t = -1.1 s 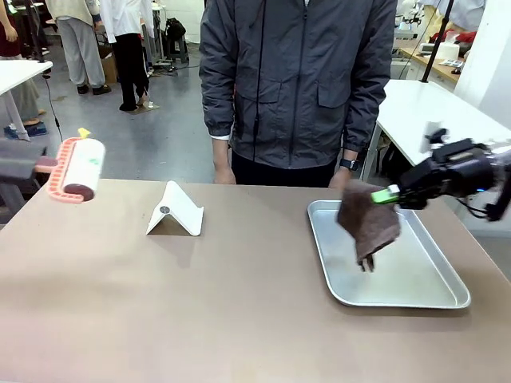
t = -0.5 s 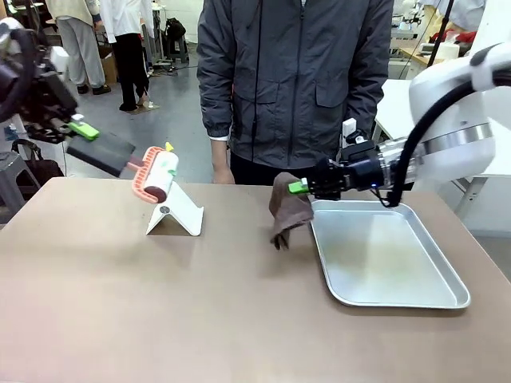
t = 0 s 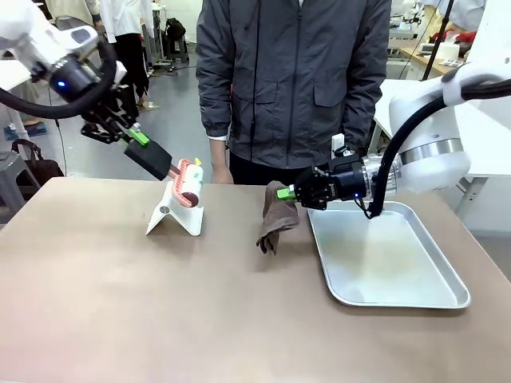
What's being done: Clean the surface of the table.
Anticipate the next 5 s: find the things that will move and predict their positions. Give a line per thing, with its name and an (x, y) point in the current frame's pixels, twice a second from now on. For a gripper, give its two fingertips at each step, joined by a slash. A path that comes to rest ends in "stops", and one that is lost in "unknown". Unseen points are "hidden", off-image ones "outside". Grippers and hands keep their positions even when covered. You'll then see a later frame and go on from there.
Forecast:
lint roller with black handle: (168, 172) (184, 179) (182, 180) (178, 190) (180, 201) stops
brown cloth: (279, 215) (286, 227) (285, 231) (279, 242) (275, 244) (275, 244) (276, 246) (278, 247) (282, 248) stops
robot's left gripper: (147, 145)/(141, 151) (166, 154)/(160, 159) (165, 155)/(158, 160) (161, 169)/(155, 174) (166, 176)/(159, 180) (172, 174)/(159, 181) (172, 172)/(155, 181) (165, 160)/(135, 176) (143, 159)/(114, 178) (101, 172)/(81, 197) (65, 181)/(63, 215)
robot's right gripper: (278, 199)/(278, 197) (285, 211)/(284, 209) (282, 213)/(282, 211) (278, 225)/(277, 223) (274, 225)/(273, 223) (277, 227)/(273, 221) (280, 231)/(272, 218) (286, 237)/(273, 217) (309, 230)/(285, 218) (341, 219)/(314, 203) (396, 215)/(392, 179)

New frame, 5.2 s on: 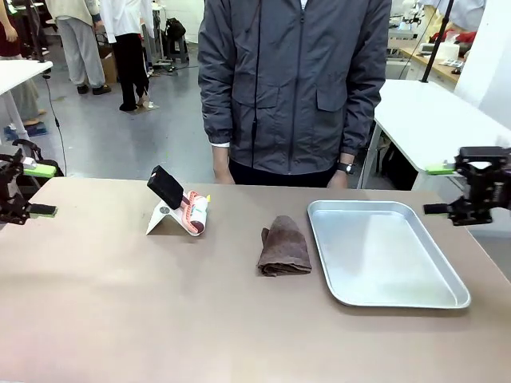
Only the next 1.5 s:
robot's left gripper: (51, 174)/(56, 210) (10, 161)/(29, 199) (21, 162)/(37, 200) (21, 162)/(37, 200)
robot's right gripper: (426, 210)/(429, 171) (447, 228)/(455, 190) (444, 223)/(451, 185) (445, 223)/(453, 185)

